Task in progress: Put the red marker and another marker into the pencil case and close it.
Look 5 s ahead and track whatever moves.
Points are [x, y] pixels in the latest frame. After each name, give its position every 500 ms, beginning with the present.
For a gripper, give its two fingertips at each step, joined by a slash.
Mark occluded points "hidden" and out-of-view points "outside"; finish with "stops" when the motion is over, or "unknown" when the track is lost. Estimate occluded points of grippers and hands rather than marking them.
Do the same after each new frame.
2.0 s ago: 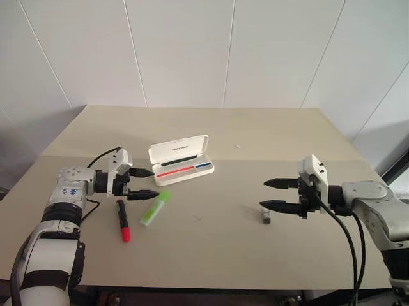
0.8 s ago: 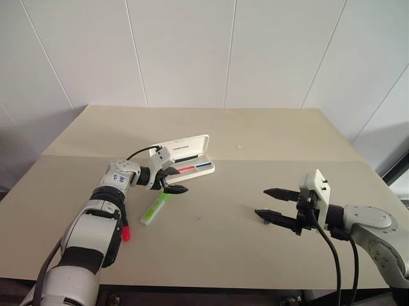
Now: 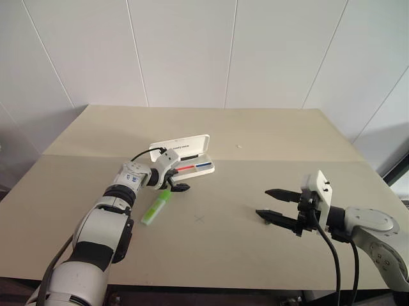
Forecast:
white pencil case: [181, 160] [180, 159] [176, 156] [191, 149] [208, 167] [212, 186] [213, 203] [215, 208] stops
left gripper: [179, 172]/[190, 187] [179, 173]/[187, 182] [182, 175]/[185, 178] [192, 170]/[195, 174] [203, 191]/[205, 196] [206, 211]/[207, 217] [205, 227]/[206, 233] [207, 229]/[206, 244] [206, 221]/[204, 253] [191, 202]/[194, 231] [153, 164]/[176, 178]
right gripper: [265, 192]/[256, 211] [264, 186]/[255, 206] [263, 184]/[254, 203] [265, 189]/[258, 209] [285, 189]/[279, 210] [285, 193]/[279, 214] [284, 190]/[277, 211] [283, 189]/[276, 209] [282, 188]/[275, 208] [279, 188]/[274, 208] [279, 191]/[278, 214]

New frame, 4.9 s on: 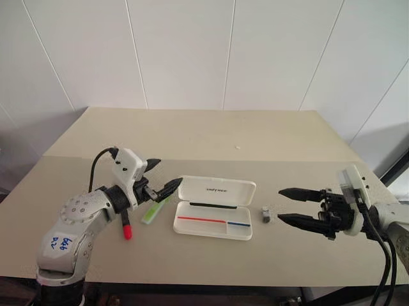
black marker with red cap: [124, 221] [124, 221] [124, 221] [127, 219] [128, 214] [166, 166] [206, 184] [213, 203] [222, 206] [220, 208] [219, 210]
left gripper: [162, 160]/[183, 178] [136, 179]/[159, 188] [115, 198]/[139, 201] [115, 207]/[135, 208] [126, 205]/[135, 206] [171, 156]/[177, 161] [217, 176]/[219, 187] [224, 198]/[224, 207] [233, 204]/[233, 212] [231, 198]/[231, 221] [232, 182]/[235, 212]
right gripper: [278, 192]/[277, 215] [275, 189]/[274, 212] [270, 188]/[268, 209] [270, 189]/[268, 210] [268, 187]/[266, 208] [268, 186]/[265, 207] [272, 185]/[268, 207] [277, 188]/[272, 208] [277, 188]/[272, 208] [279, 193]/[274, 214] [287, 197]/[286, 219]

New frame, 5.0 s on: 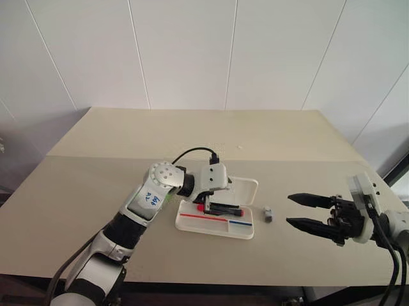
green highlighter: [156, 208] [156, 208] [156, 208] [156, 208] [156, 206] [156, 188] [157, 150] [208, 176] [207, 215] [206, 220] [206, 223]
left gripper: [232, 182]/[235, 212] [195, 139]/[212, 159] [148, 176]/[169, 180] [147, 195]/[167, 200] [149, 201]/[164, 207] [151, 187]/[160, 192] [154, 150]/[163, 154] [203, 171]/[206, 184] [202, 208]/[202, 221] [204, 214]/[202, 227] [205, 214]/[202, 232]
right gripper: [287, 197]/[286, 219] [299, 199]/[297, 224] [303, 201]/[300, 225] [301, 198]/[298, 221] [300, 196]/[297, 219] [300, 193]/[296, 216] [298, 191]/[295, 214] [297, 191]/[293, 212] [298, 197]/[294, 219] stops

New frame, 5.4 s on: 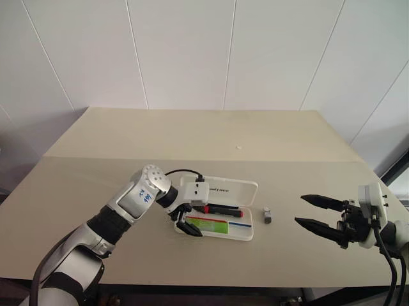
small grey and white eraser: [267, 215] [267, 215] [267, 215] [267, 215] [269, 213] [261, 215] [252, 216] [243, 219] [239, 223] [238, 230] [238, 233]
left gripper: [206, 214]/[203, 236] [210, 204]/[207, 233] [199, 199]/[193, 231] [194, 199]/[187, 232] [192, 199]/[184, 233] [187, 197]/[181, 230] [183, 195]/[178, 227] [178, 194]/[174, 226] [172, 197]/[169, 229] [170, 195]/[167, 227] [171, 188]/[169, 219]
right gripper: [300, 197]/[295, 219] [290, 200]/[279, 217] [275, 204]/[258, 213] [274, 208]/[256, 214] [274, 212]/[263, 214] [264, 213]/[256, 217] [254, 215]/[249, 220] [244, 217]/[242, 224] [241, 220]/[238, 227] [241, 215]/[238, 229] [246, 198]/[242, 221]

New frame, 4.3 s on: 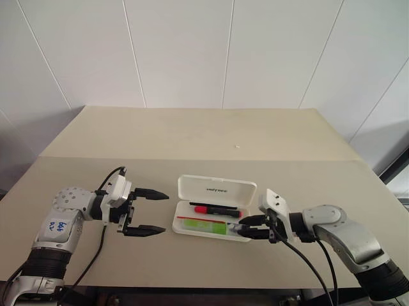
white pencil case: [216, 207] [216, 207] [216, 207] [216, 207] [216, 207] [215, 212] [214, 218] stops
left gripper: [169, 198]/[166, 229] [170, 191]/[168, 222] [171, 177]/[170, 197] [172, 161]/[173, 167] [178, 162]/[180, 164] [188, 177]/[189, 180] [195, 193]/[195, 196] [198, 195]/[198, 198] [204, 186]/[204, 189] [210, 178]/[210, 180] [183, 176]/[183, 183]
right gripper: [238, 222]/[236, 232] [244, 205]/[241, 224] [257, 194]/[254, 216] [272, 187]/[270, 210] [273, 185]/[270, 208] [277, 186]/[273, 209] [281, 188]/[278, 211] [282, 186]/[280, 209] [284, 183]/[282, 206] [286, 179]/[285, 203] [282, 175]/[282, 198]

